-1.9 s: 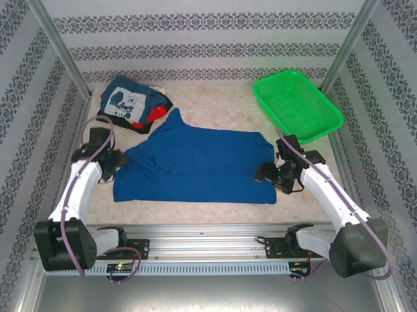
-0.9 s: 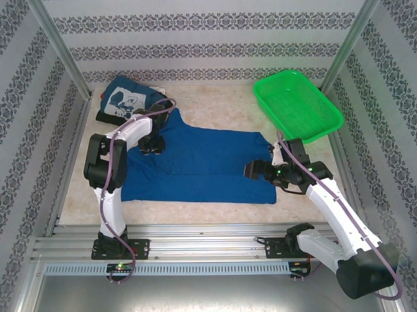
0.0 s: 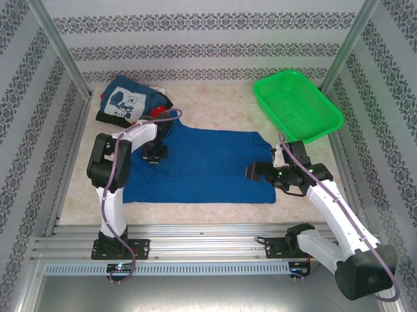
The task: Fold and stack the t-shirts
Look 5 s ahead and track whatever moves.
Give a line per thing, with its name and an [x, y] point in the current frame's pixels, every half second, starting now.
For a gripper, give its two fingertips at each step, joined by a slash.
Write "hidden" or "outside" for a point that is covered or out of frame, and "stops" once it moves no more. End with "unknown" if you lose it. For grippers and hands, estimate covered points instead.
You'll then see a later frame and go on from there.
robot's left gripper: [154, 162]/[154, 162] [153, 157]/[159, 158] [141, 157]/[153, 157] [150, 160]/[156, 160] [149, 164]/[154, 164] [150, 164]/[151, 164] [154, 160]/[155, 160] [158, 161]/[161, 161] [146, 148]/[163, 146] [133, 186]/[148, 179] [131, 184]/[141, 176]
robot's right gripper: [249, 174]/[268, 180] [249, 177]/[269, 184] [248, 177]/[268, 184] [248, 178]/[268, 186] [249, 179]/[268, 186] [249, 178]/[268, 186] [248, 177]/[267, 185] [248, 177]/[267, 185] [244, 172]/[262, 180] [233, 160]/[253, 165] [234, 171]/[255, 176]

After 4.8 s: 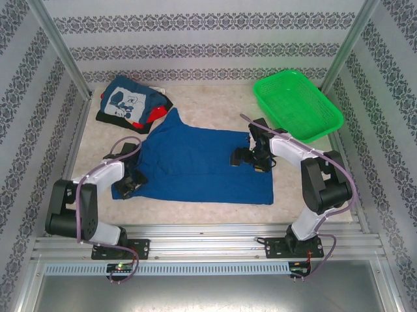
plain blue t-shirt: [196, 164] [197, 164] [197, 169] [197, 174] stops
robot's left gripper: [129, 194]/[141, 185] [129, 185]/[140, 177] [127, 202]/[137, 192] [119, 195]/[136, 179] [140, 136]/[162, 129] [146, 129]/[169, 125] [146, 128]/[169, 125] [146, 127]/[169, 124] [155, 116]/[175, 116] [152, 120]/[164, 118] [157, 127]/[165, 124]
robot's right gripper: [234, 165]/[255, 169] [237, 176]/[258, 182] [244, 180]/[266, 185] [250, 153]/[272, 158] [247, 147]/[264, 148] [251, 149]/[263, 148] [255, 150]/[262, 149] [260, 149]/[262, 148] [266, 140]/[266, 140] [271, 143]/[272, 143] [270, 145]/[271, 145]

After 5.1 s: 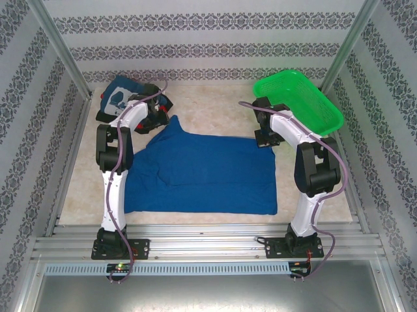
robot's left gripper: [157, 127]/[165, 124] [158, 131]/[166, 128] [160, 132]/[166, 129] [167, 135]/[167, 134] [169, 134]/[169, 134] [184, 159]/[189, 161] [170, 145]/[186, 144] [167, 150]/[176, 148] [173, 158]/[182, 156] [177, 159]/[180, 159] [175, 153]/[183, 152]

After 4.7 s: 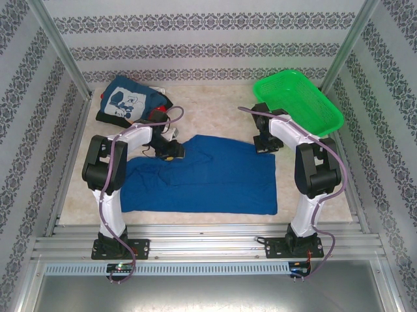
plain blue t-shirt: [199, 179] [199, 179] [199, 179] [199, 179] [199, 173] [199, 167] [199, 161] [199, 166] [199, 171] [199, 175] [199, 176]
robot's left gripper: [175, 158]/[182, 157] [176, 151]/[184, 150] [178, 150]/[185, 149] [183, 147]/[183, 147] [172, 132]/[172, 132] [150, 99]/[150, 99] [145, 97]/[145, 97] [144, 109]/[144, 109] [138, 147]/[138, 147] [129, 171]/[129, 171] [128, 183]/[129, 183]
robot's right gripper: [269, 151]/[269, 151] [269, 151]/[269, 151] [269, 151]/[269, 151] [269, 151]/[269, 151] [270, 148]/[271, 148] [272, 123]/[273, 123] [272, 123]/[273, 123] [274, 129]/[274, 129] [277, 142]/[277, 142] [278, 160]/[279, 160] [279, 165]/[279, 165]

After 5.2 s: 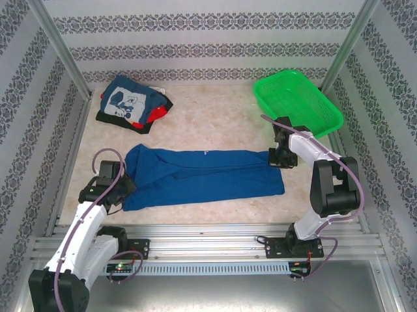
robot's left gripper: [129, 187]/[129, 187] [126, 194]/[132, 189] [120, 168]/[135, 157] [148, 152]/[163, 146] [156, 166]/[169, 161] [148, 179]/[161, 173] [142, 180]/[155, 174] [149, 160]/[164, 154] [152, 158]/[165, 154] [154, 166]/[164, 164] [156, 167]/[160, 166]
robot's right gripper: [279, 166]/[279, 166] [276, 170]/[282, 170] [273, 154]/[287, 156] [261, 163]/[273, 166] [270, 162]/[278, 164] [276, 156]/[277, 156] [279, 148]/[279, 148] [270, 145]/[282, 147] [246, 146]/[266, 150] [243, 149]/[262, 151] [243, 149]/[261, 152]

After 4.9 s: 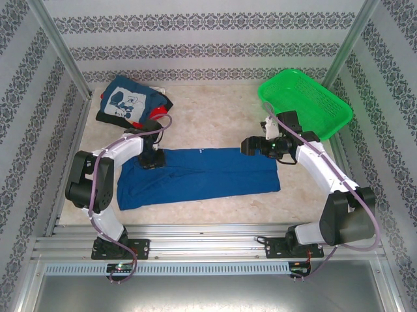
robot's left gripper: [155, 167]/[161, 166] [161, 165]/[163, 165] [162, 186]/[165, 185] [166, 194]/[180, 191] [142, 176]/[157, 169] [154, 172]/[167, 167] [164, 192]/[177, 187] [174, 183]/[184, 181] [169, 193]/[179, 195] [171, 192]/[177, 194] [172, 194]/[173, 194]

